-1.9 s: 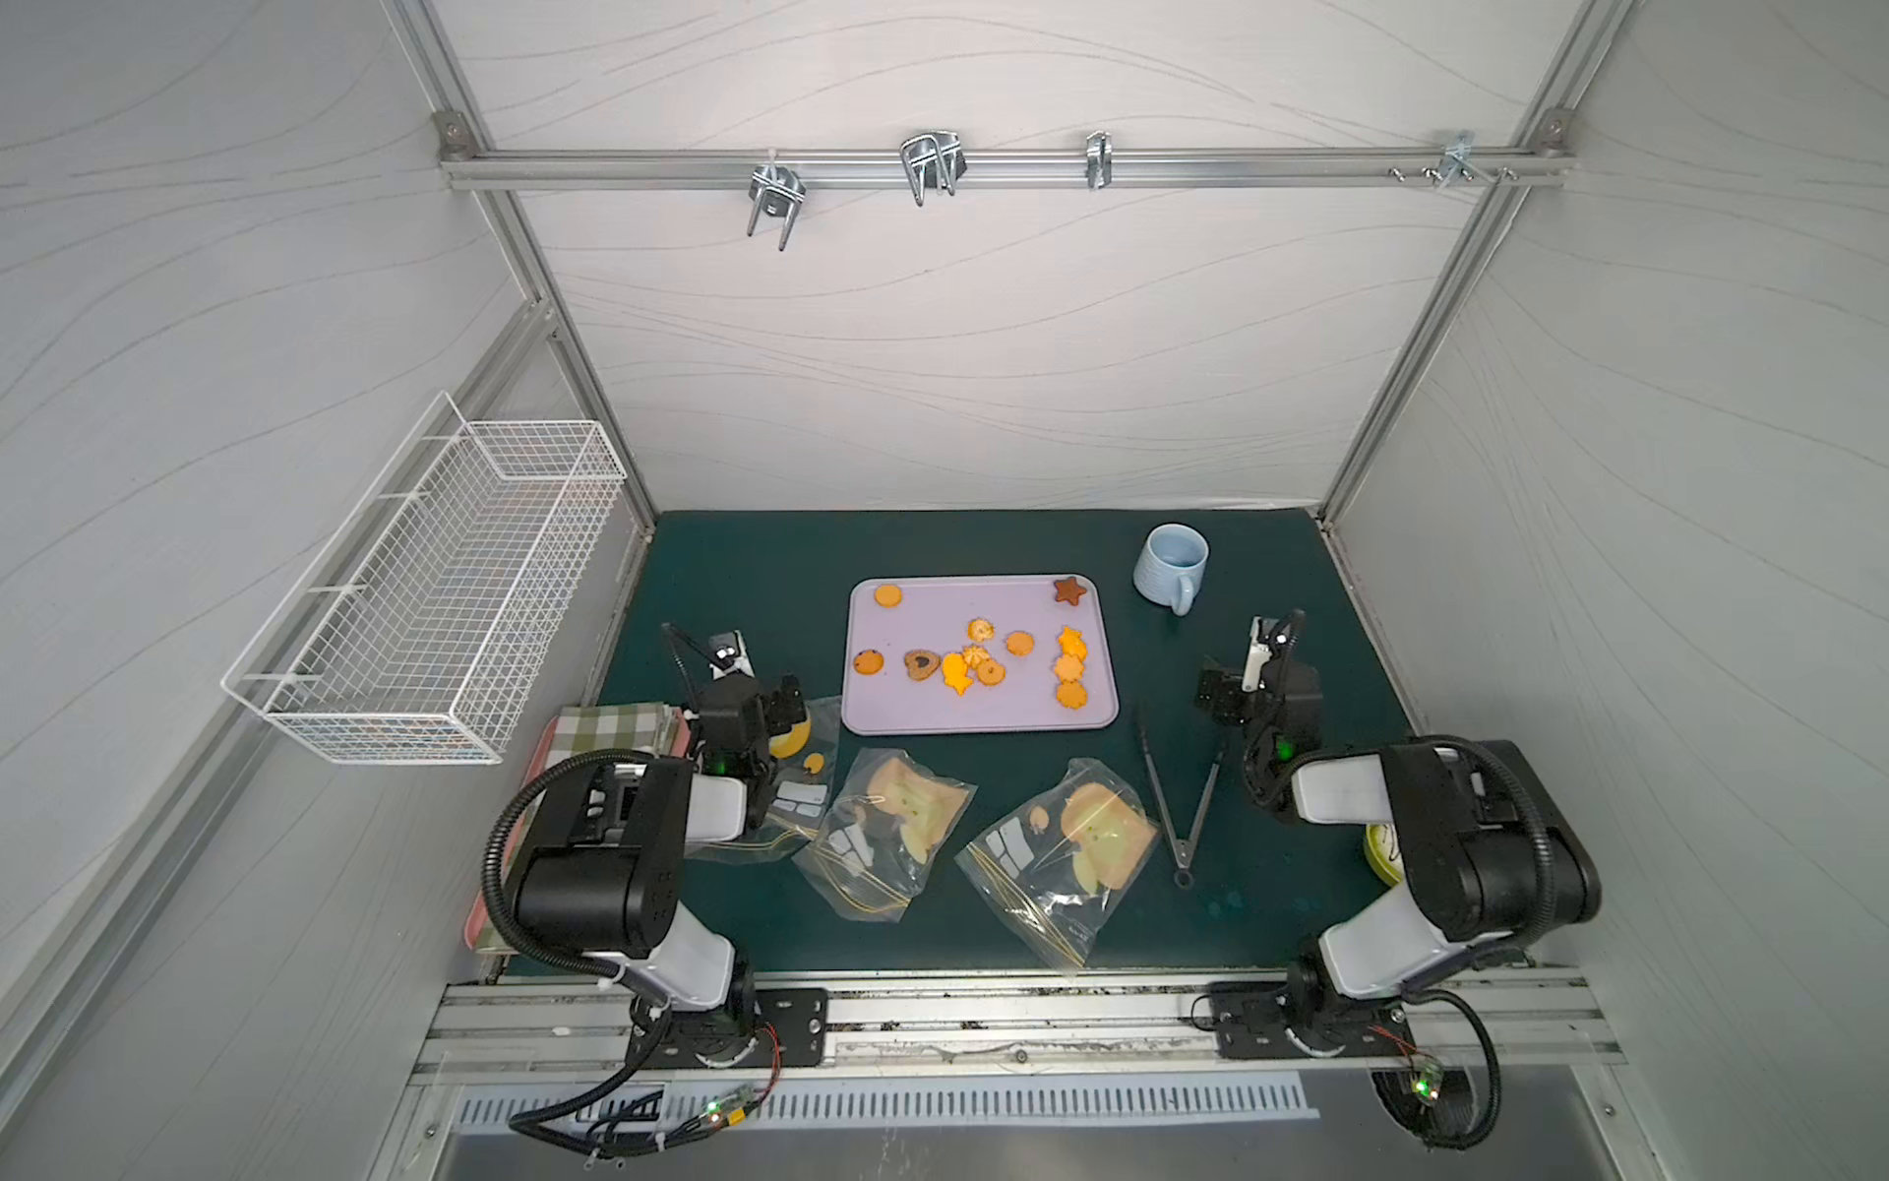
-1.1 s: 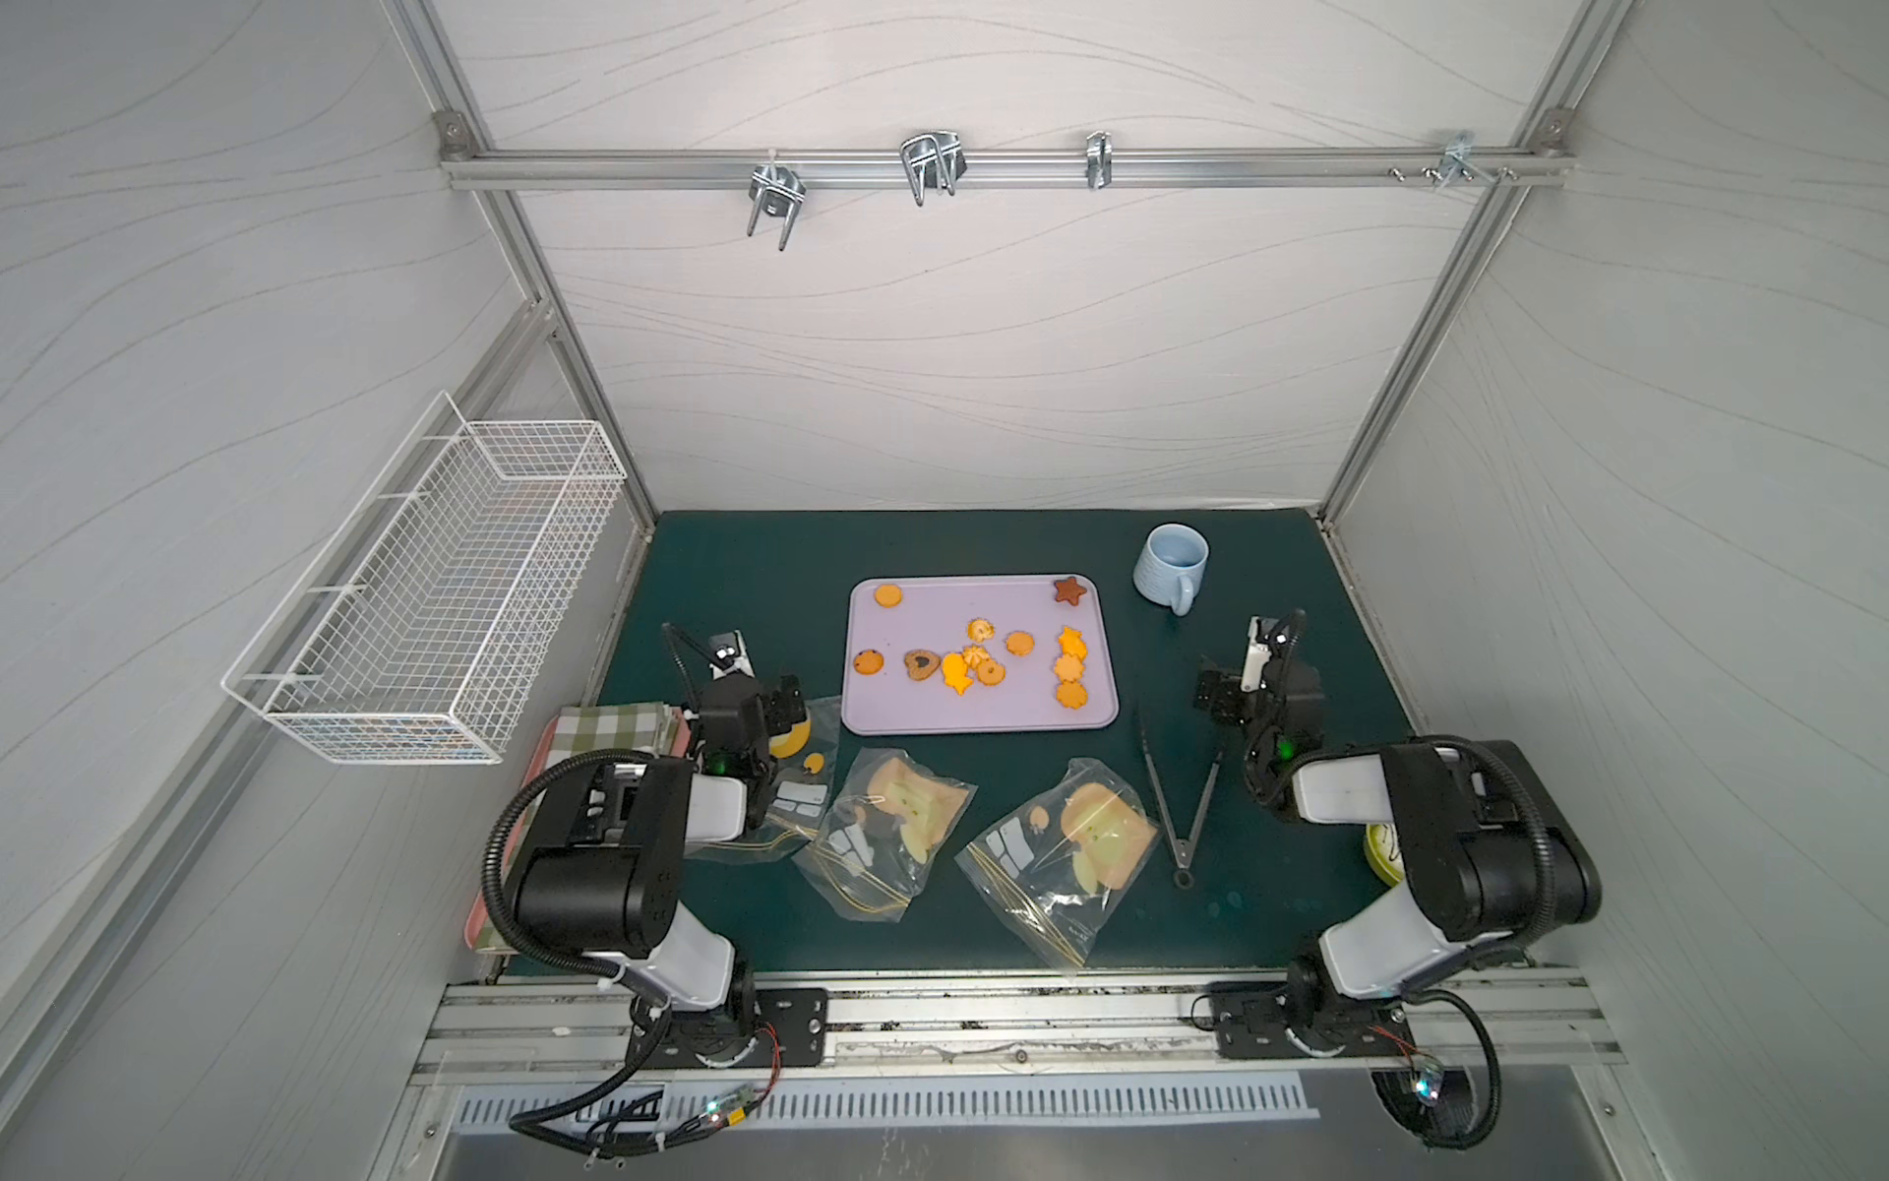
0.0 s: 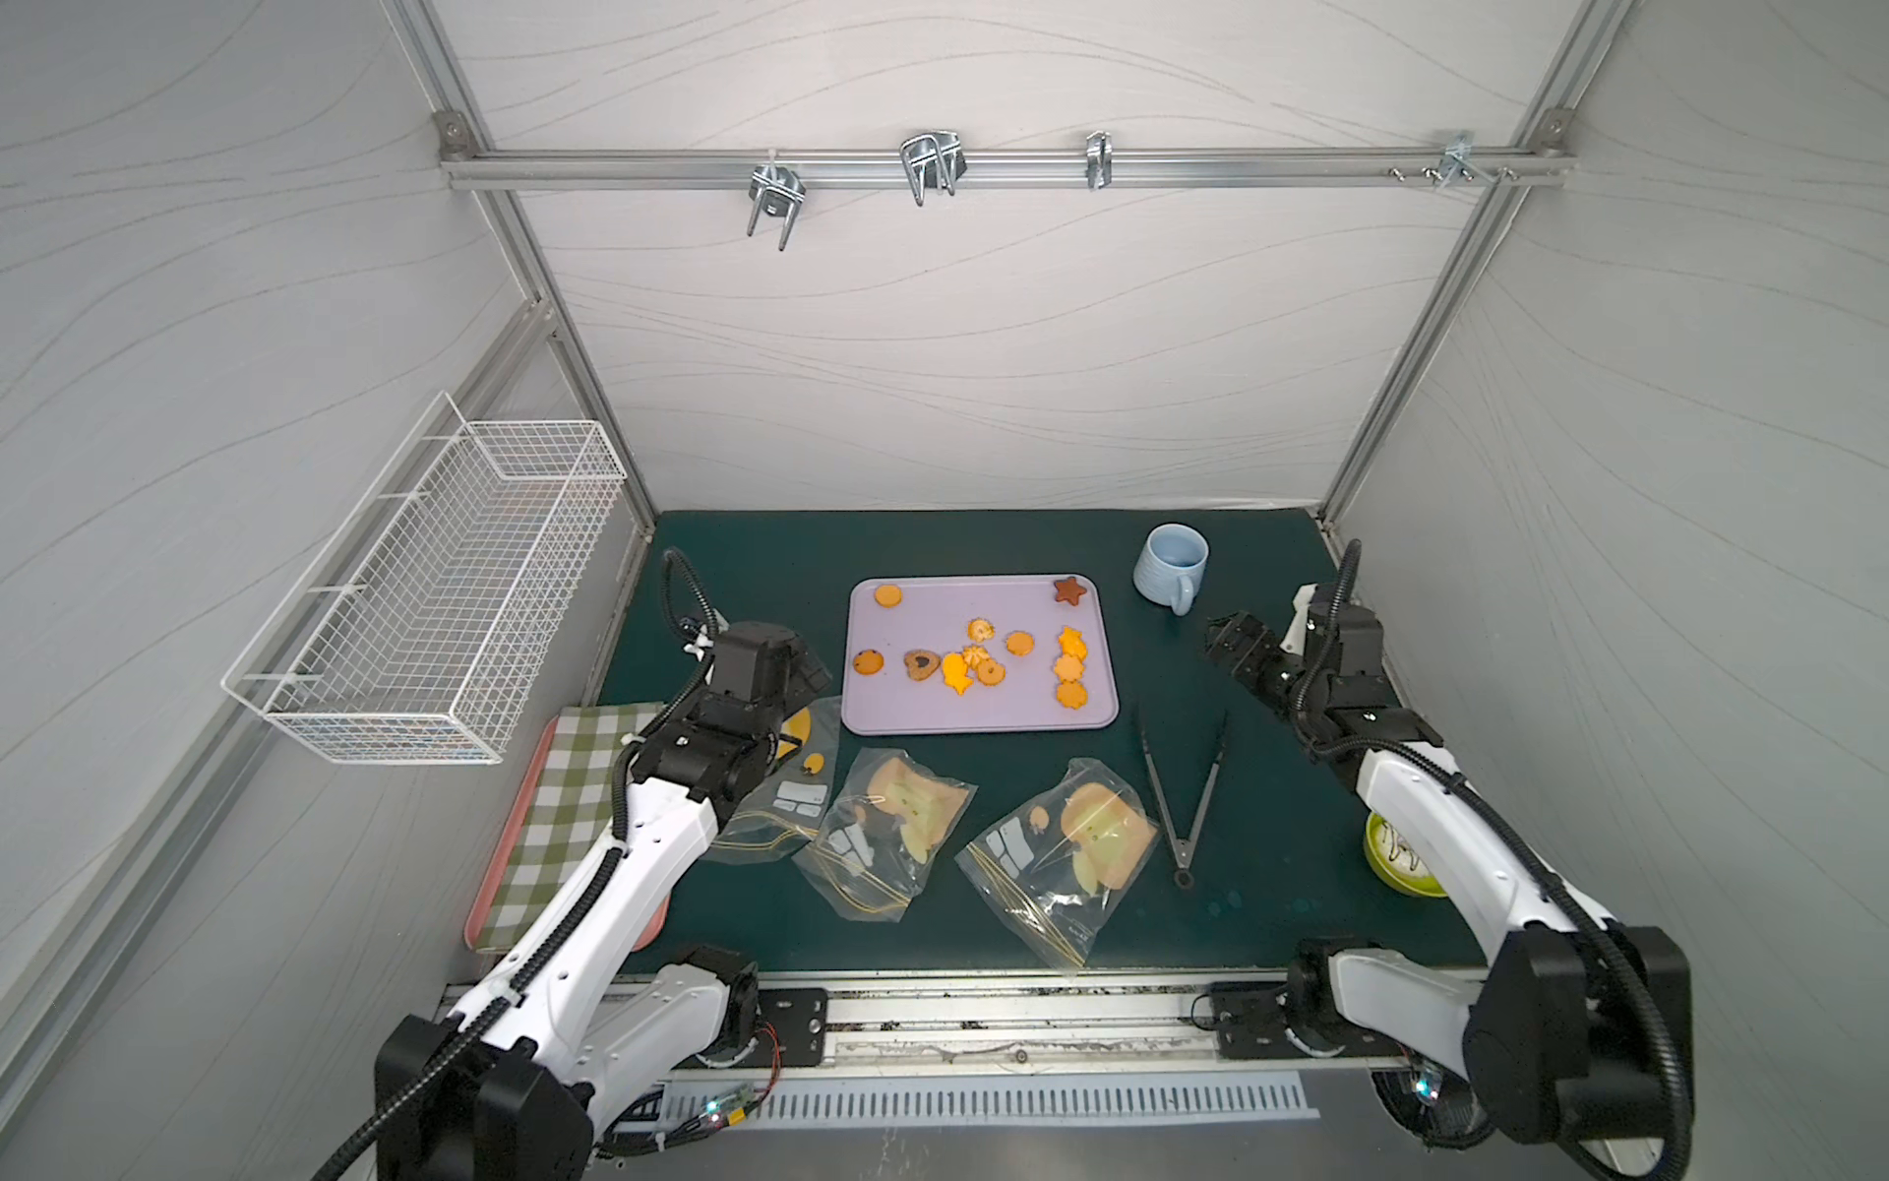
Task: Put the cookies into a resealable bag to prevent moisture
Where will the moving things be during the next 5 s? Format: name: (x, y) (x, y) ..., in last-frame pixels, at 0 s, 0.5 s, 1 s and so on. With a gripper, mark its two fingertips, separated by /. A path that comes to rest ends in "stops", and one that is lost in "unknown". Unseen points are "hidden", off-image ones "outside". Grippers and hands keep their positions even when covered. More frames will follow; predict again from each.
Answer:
clear resealable bag with yellow print: (883, 833) (883, 833) (883, 833) (884, 830) (883, 822) (877, 812) (955, 715) (964, 745) (968, 762) stops
robot's left gripper: (736, 695)/(802, 651) (782, 754)/(859, 726) (706, 809)/(767, 750) (714, 784)/(755, 719) (718, 777)/(759, 714) (716, 777)/(760, 715) (764, 719)/(820, 678) (870, 713)/(939, 695) (909, 704)/(975, 690) (910, 707)/(988, 701) (928, 708)/(995, 705)
robot's right gripper: (1206, 627)/(1255, 663) (1032, 754)/(1088, 737) (926, 911)/(962, 835) (852, 905)/(877, 829) (848, 865)/(861, 819) (864, 807)/(865, 806) (988, 686)/(988, 686) (990, 716)/(991, 716) (994, 706)/(994, 707) stops

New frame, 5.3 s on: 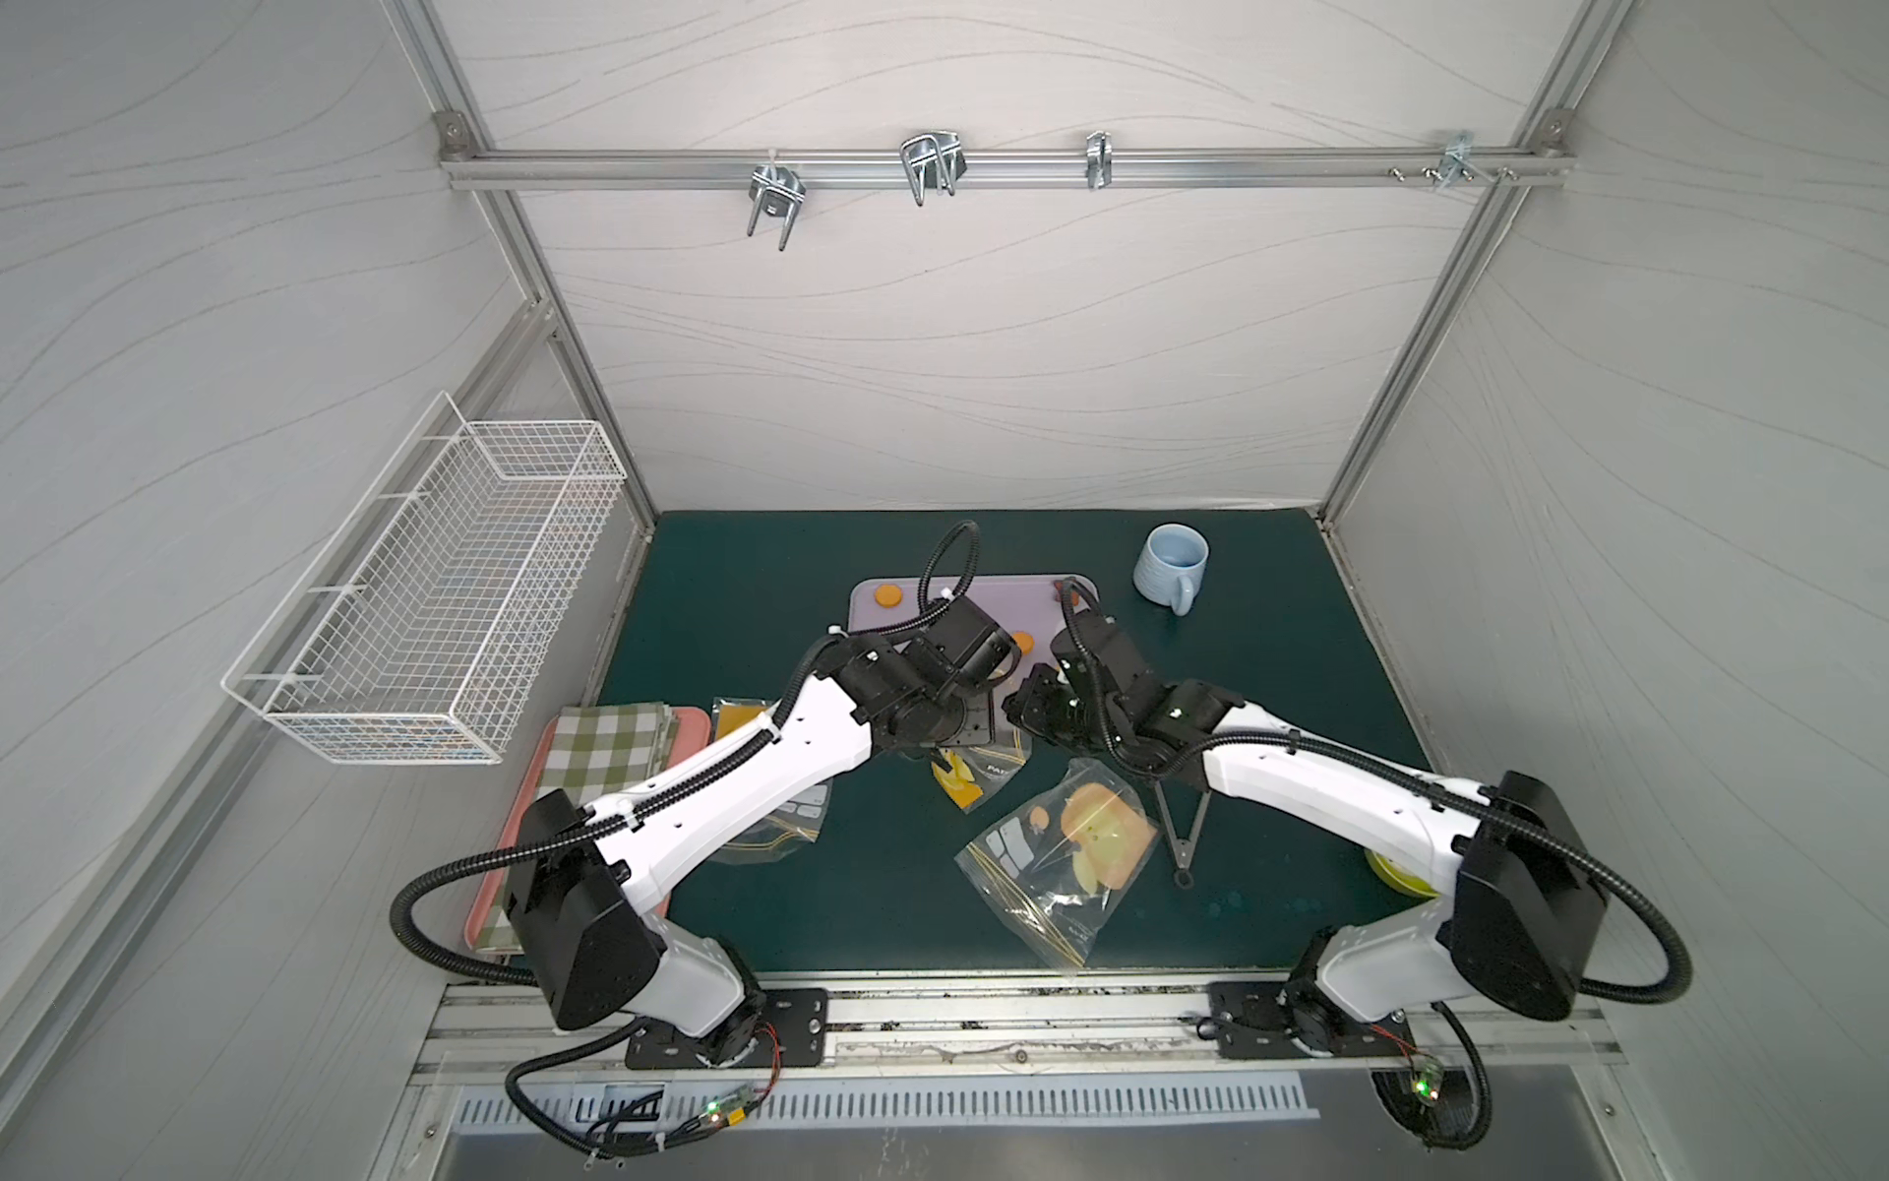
clear resealable bag with yellow print: (977, 759) (976, 743) (974, 727) (924, 720) (897, 742) (899, 744) (906, 741) (901, 735) (869, 698) (803, 629) (806, 611)
black-tipped metal tongs: (1181, 803) (1181, 803) (1181, 803) (1181, 803) (1181, 803) (1182, 784) (1183, 759) (1184, 738) (1195, 731) (1195, 697) (1198, 688)
robot's left gripper: (934, 718)/(982, 717) (949, 715)/(960, 715) (941, 704)/(942, 704) (901, 689)/(902, 689) (861, 707)/(862, 707) (880, 709)/(881, 709) (881, 712)/(882, 712) (880, 711)/(881, 711) (836, 655)/(837, 655) (778, 590)/(779, 590) (790, 566)/(791, 567)
robot's right gripper: (1007, 703)/(1007, 703) (1013, 707)/(1013, 708) (1002, 683)/(1053, 705) (1159, 772)/(1232, 790) (1171, 824)/(1244, 850) (1160, 806)/(1215, 822) (1166, 758)/(1213, 773) (1160, 733)/(1211, 748) (1175, 724)/(1222, 738) (1177, 708)/(1223, 719) (1179, 701)/(1226, 710)

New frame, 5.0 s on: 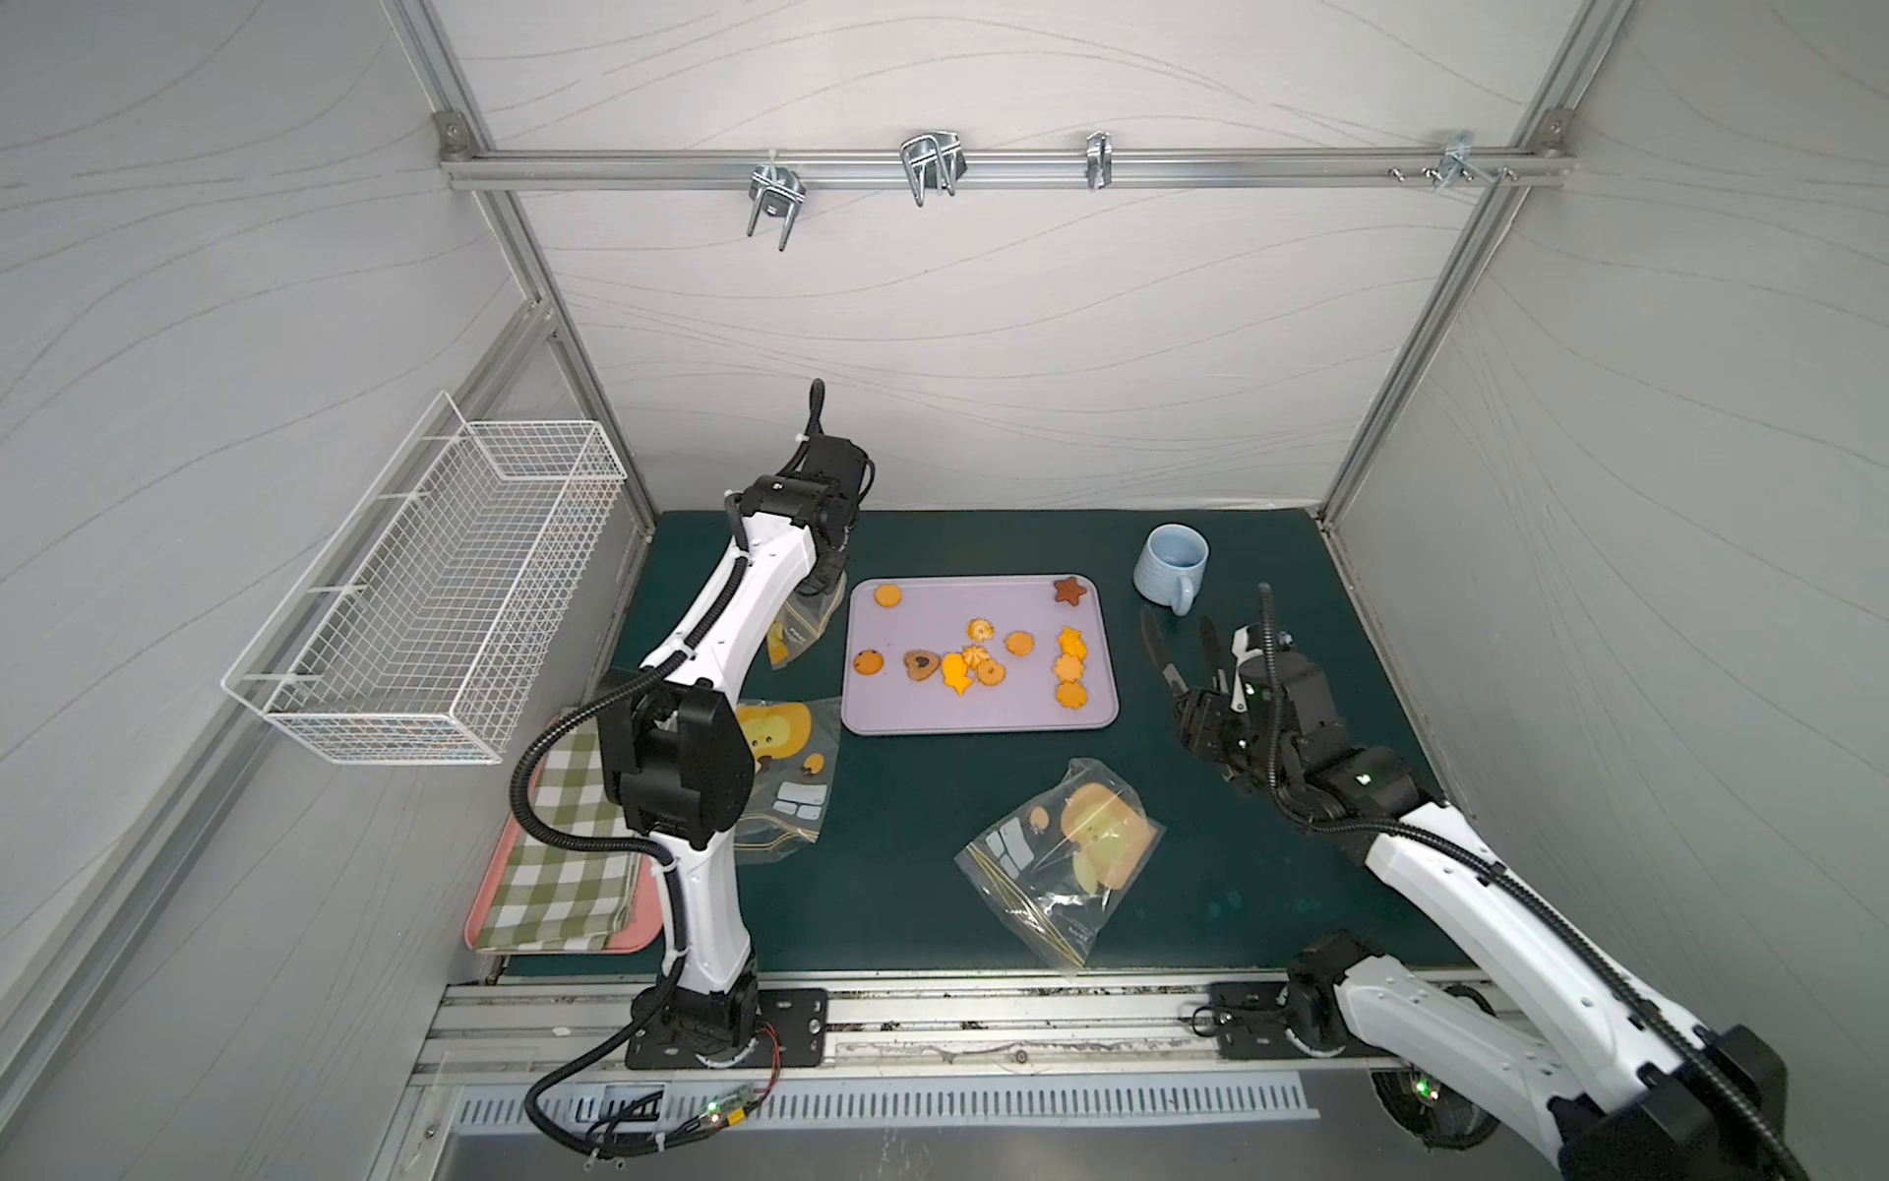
clear resealable bag with yellow print: (806, 611) (821, 631) (828, 647) (824, 657) (825, 660) (824, 664) (835, 650) stops
black-tipped metal tongs: (1198, 688) (1167, 688) (1134, 685) (1097, 677) (1092, 687) (1094, 694) (1098, 691) (1067, 679) (1022, 667) (950, 664) (944, 667)
round orange cookie: (1068, 667) (1068, 667) (1068, 667) (1068, 667) (1068, 667) (1068, 667) (1071, 662) (1030, 644) (973, 626) (894, 626) (829, 667)
robot's left gripper: (790, 566)/(791, 567) (832, 591)/(833, 591) (852, 623)/(853, 624) (851, 624)/(852, 624) (855, 626)/(856, 626) (856, 632)/(857, 632) (856, 622)/(857, 622) stops
robot's right gripper: (1179, 701)/(1226, 710) (1176, 699)/(1223, 707) (1121, 712)/(1162, 710) (1093, 694)/(1132, 691) (1092, 707)/(1131, 701) (1089, 714)/(1125, 705) (1095, 713)/(1123, 705) (1091, 689)/(1116, 683) (1020, 684)/(1041, 675) (956, 682)/(974, 671) (946, 689)/(974, 673)

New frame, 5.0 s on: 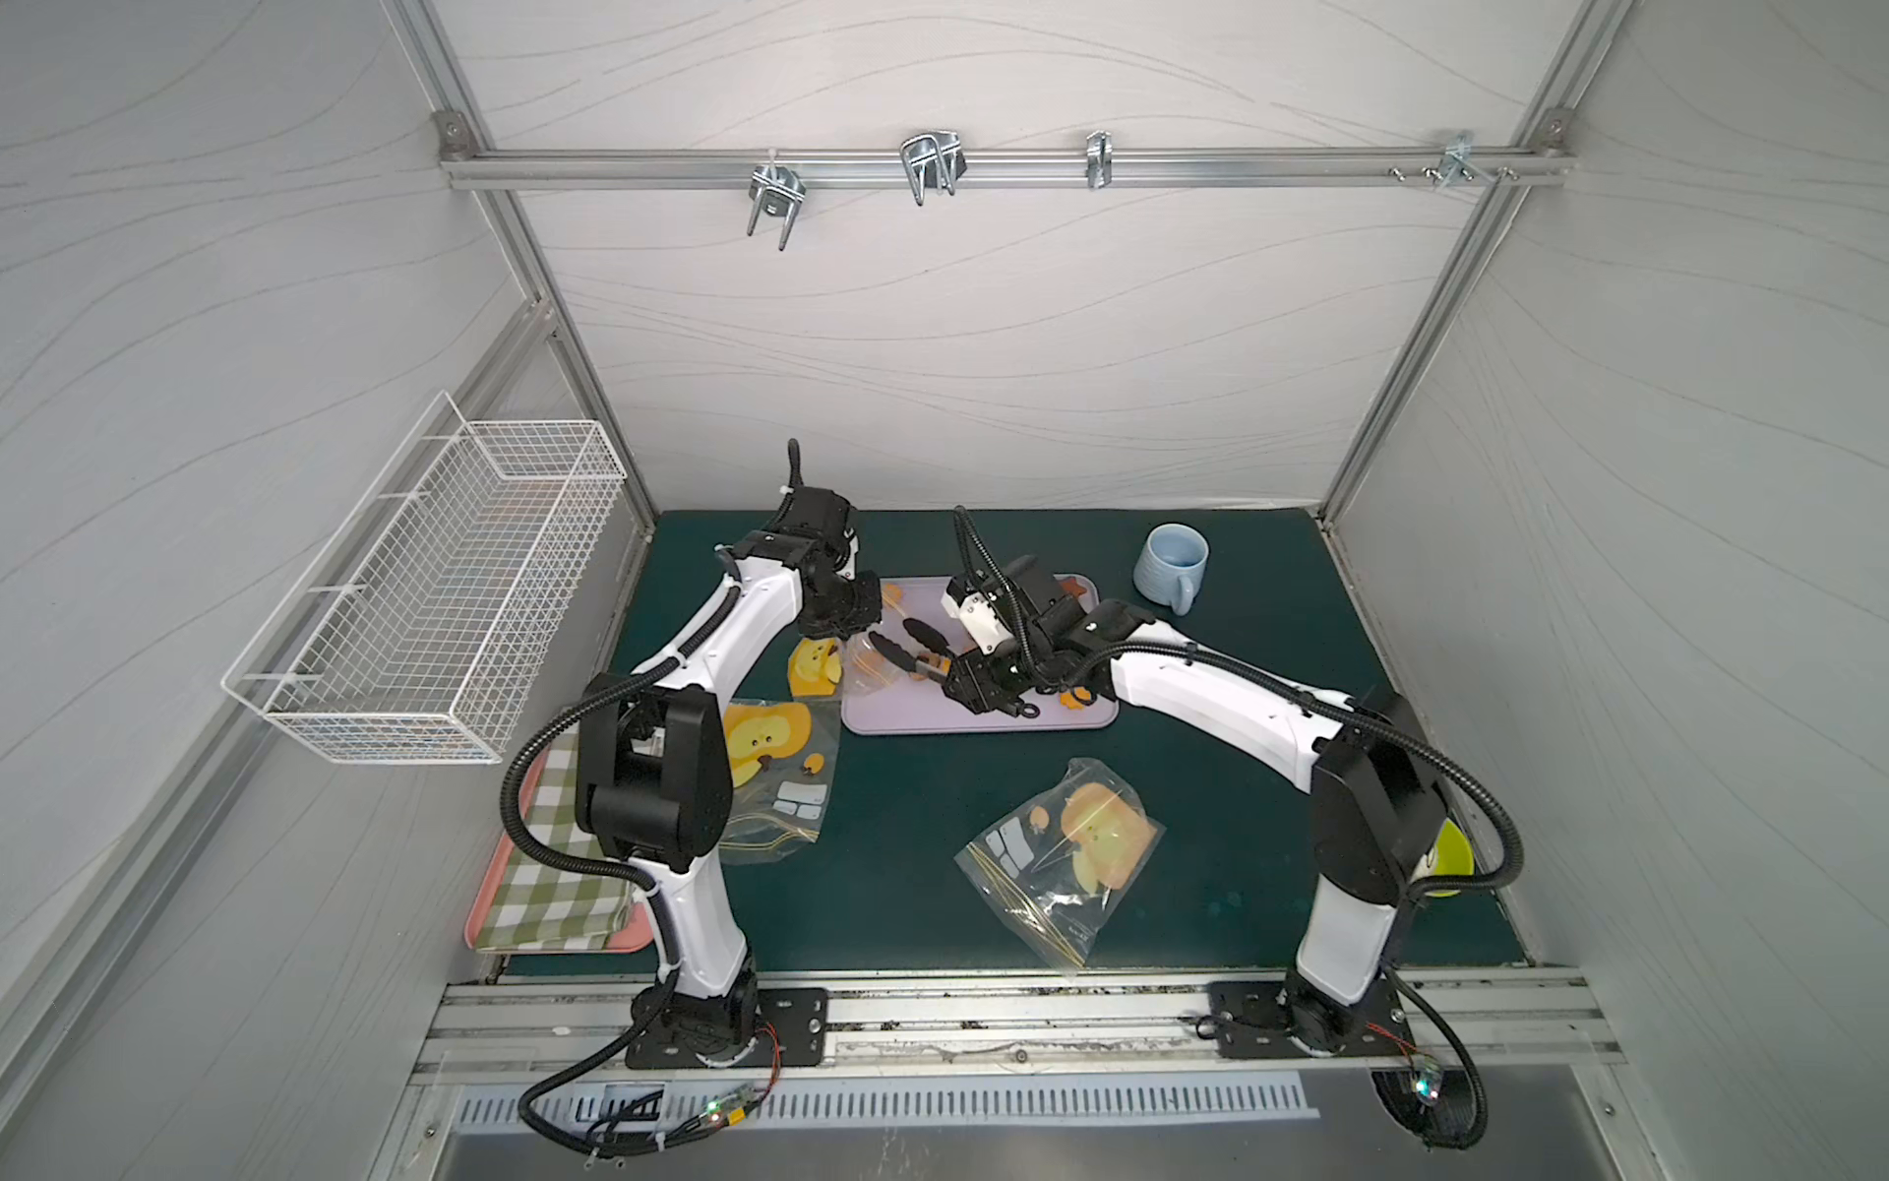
black-tipped metal tongs: (944, 667) (1038, 687) (1096, 713) (1104, 723) (1101, 723) (1088, 708) (1030, 676) (953, 660) (952, 664) (1045, 662) (1059, 678)
round orange cookie: (1071, 694) (1071, 694) (1071, 694) (1071, 694) (1071, 694) (1053, 674) (981, 636) (890, 627) (866, 657) (841, 661) (835, 661)
robot's right gripper: (946, 689)/(974, 673) (1029, 704)/(1058, 689) (1110, 739)/(1144, 730) (1103, 741)/(1138, 731) (1100, 743)/(1131, 733) (1101, 733)/(1122, 727) (1029, 688)/(1046, 682) (955, 680)/(972, 673) (949, 685)/(975, 674) (1039, 675)/(1068, 666) (1063, 706)/(1093, 696)

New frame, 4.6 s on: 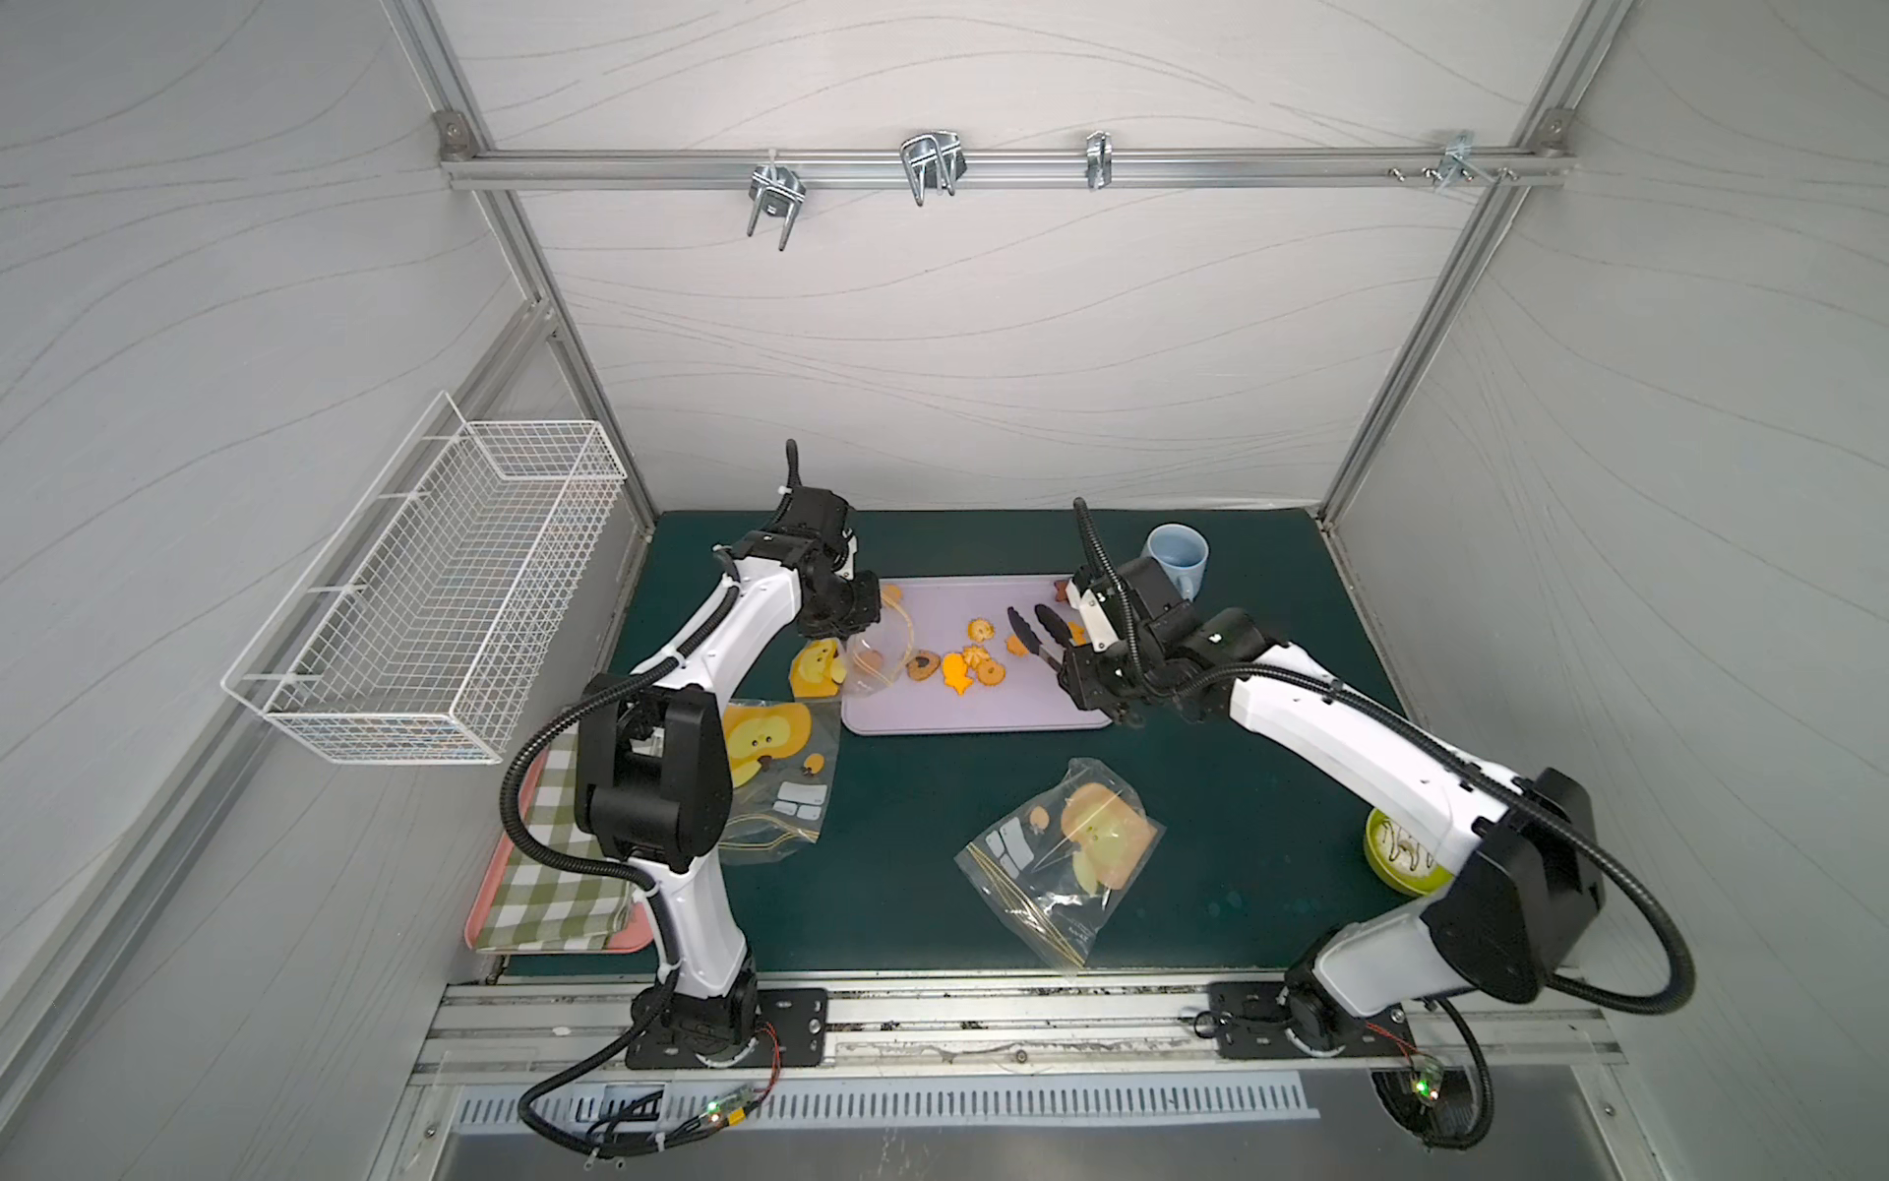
black-tipped metal tongs: (1068, 661) (1057, 682) (1048, 679) (1044, 676) (1038, 671) (979, 654) (950, 661) (1007, 661) (1083, 673) stops
round orange cookie: (1018, 641) (1018, 641) (1018, 641) (1020, 641) (1006, 639) (926, 622) (885, 641) (840, 655) stops
robot's right gripper: (1060, 680)/(1089, 671) (1061, 702)/(1090, 691) (1052, 702)/(1083, 688) (1047, 694)/(1072, 682) (1052, 687)/(1074, 677) (977, 673)/(996, 663) (952, 681)/(977, 667) (991, 688)/(1017, 674) (1099, 686)/(1129, 680) stops

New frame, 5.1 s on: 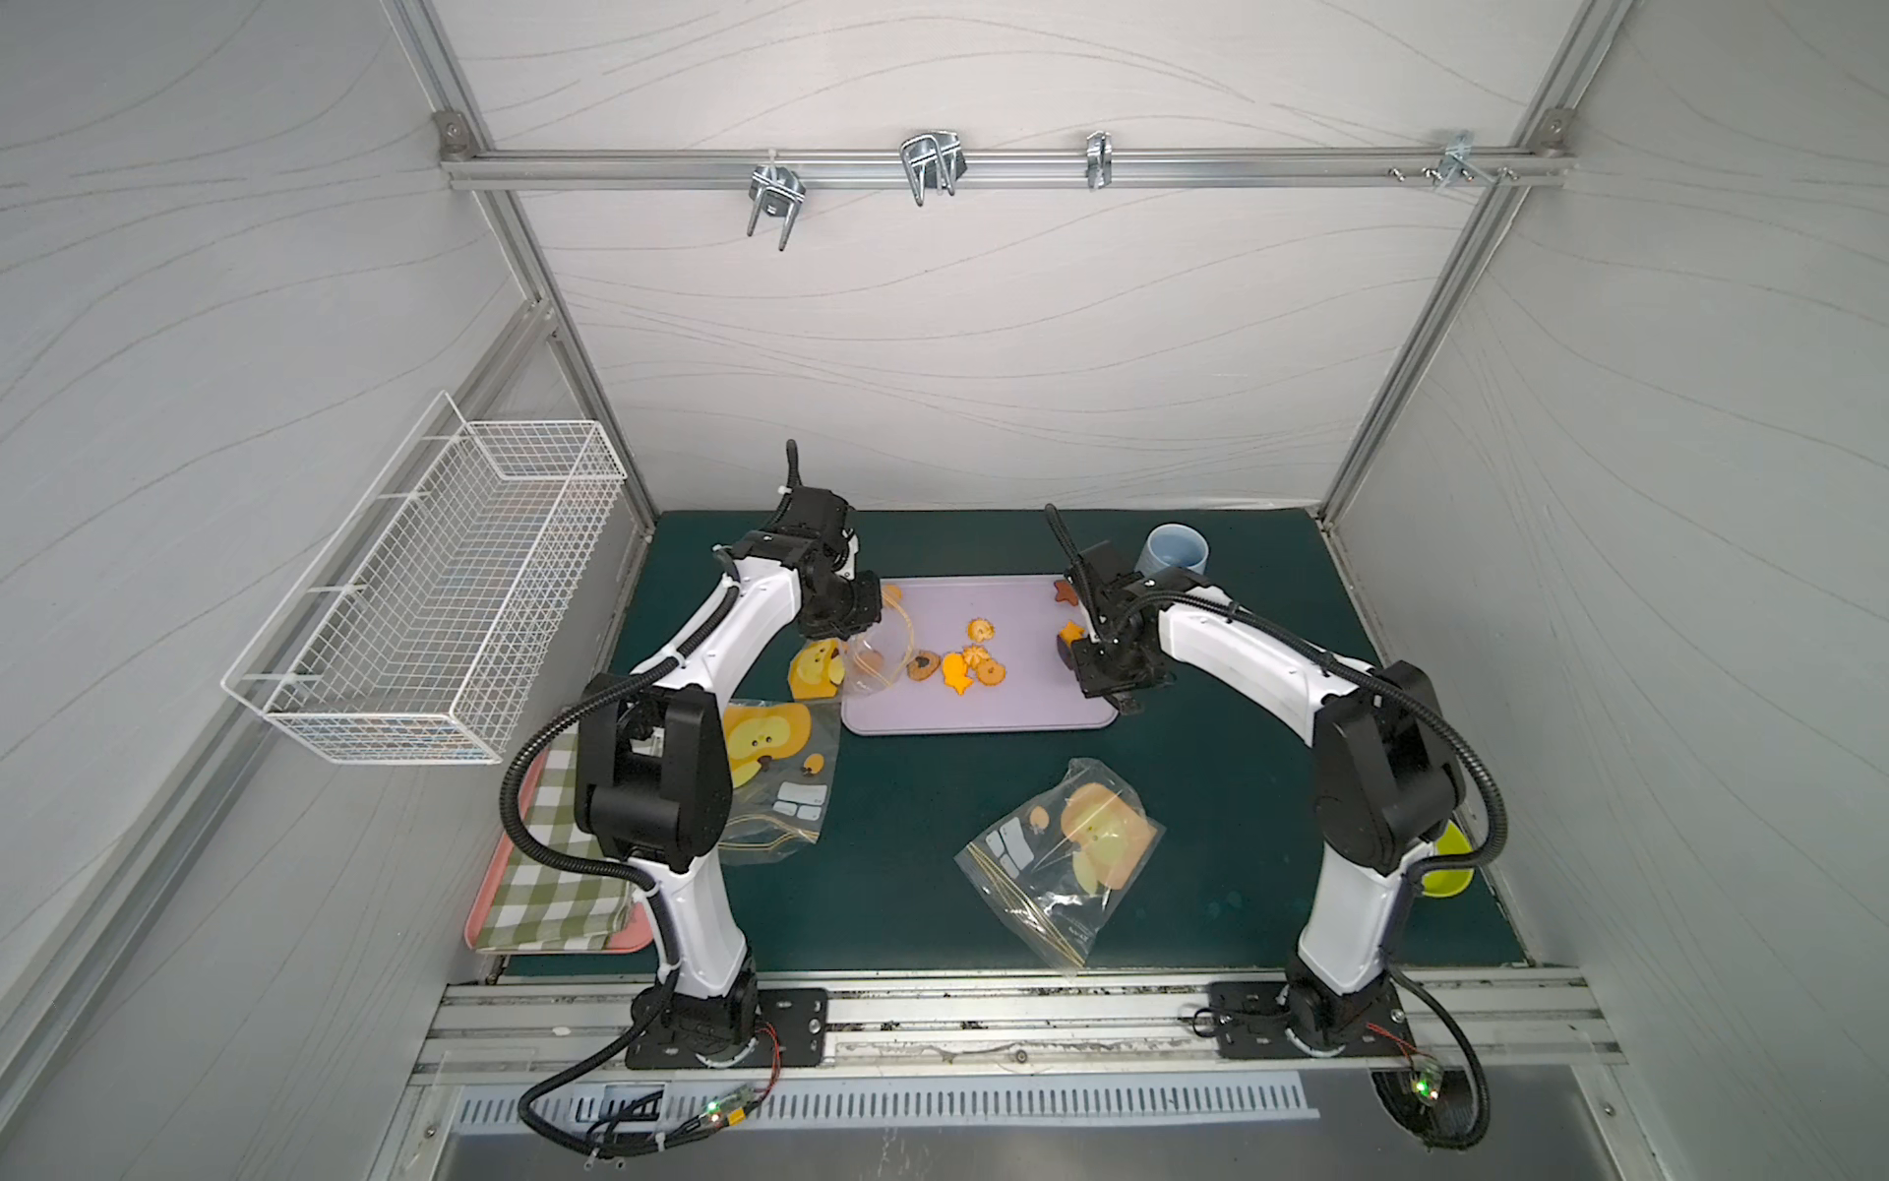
clear resealable bag with yellow print: (850, 647) (850, 647) (850, 647) (850, 647) (850, 647) (851, 647) (853, 647) (854, 646) (858, 636) (875, 616) (908, 668)
black-tipped metal tongs: (1092, 664) (1092, 661) (1027, 641) (985, 652) (965, 655) (1110, 674) (1185, 724) (1190, 764) stops
round orange cookie: (829, 667) (829, 667) (829, 667) (829, 667) (829, 667) (829, 667) (829, 667) (829, 667) (838, 668) (879, 682) (919, 725)
round orange cookie: (835, 661) (835, 661) (835, 661) (835, 661) (835, 661) (835, 661) (835, 661) (835, 661) (842, 661) (875, 670) (913, 713)
round orange cookie: (832, 655) (832, 655) (832, 655) (832, 655) (832, 655) (832, 655) (832, 655) (833, 655) (841, 652) (872, 658) (908, 698)
round orange cookie: (1071, 635) (1068, 632) (980, 602) (908, 641) (862, 664) (862, 664) (862, 664) (862, 664) (866, 661) (889, 665) (923, 699)
robot's left gripper: (869, 622)/(870, 622) (869, 622)/(870, 622) (870, 622)/(871, 622) (870, 622)/(871, 622) (871, 622)/(871, 622) (872, 621)/(872, 621) (871, 617)/(872, 617) (870, 614)/(870, 614) (862, 603)/(862, 603) (843, 564)/(844, 564) (910, 635)/(911, 634)
robot's right gripper: (1091, 684)/(1121, 677) (1093, 680)/(1115, 676) (1029, 654)/(1048, 650) (962, 676)/(984, 670) (964, 676)/(989, 668) (1112, 696)/(1142, 690) (1166, 738)/(1197, 736) (1169, 771)/(1218, 772) (1163, 730)/(1225, 736) (1129, 678)/(1182, 682) (1091, 705)/(1138, 693)

